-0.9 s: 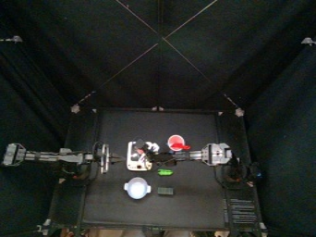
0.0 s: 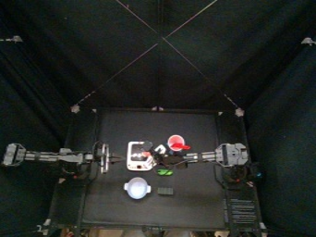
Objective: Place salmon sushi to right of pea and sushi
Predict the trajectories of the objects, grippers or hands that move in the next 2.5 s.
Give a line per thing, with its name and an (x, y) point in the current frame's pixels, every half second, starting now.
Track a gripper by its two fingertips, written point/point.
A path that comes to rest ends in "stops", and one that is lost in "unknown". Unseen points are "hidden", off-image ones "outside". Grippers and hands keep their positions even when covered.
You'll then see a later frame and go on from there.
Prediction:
salmon sushi: (148, 153) (159, 163) (178, 170) (184, 172) (186, 174) (185, 175)
robot's right gripper: (143, 159)/(148, 152) (155, 169)/(161, 163) (172, 176)/(179, 172) (178, 177)/(186, 176) (179, 179)/(187, 178) (177, 180)/(185, 180)

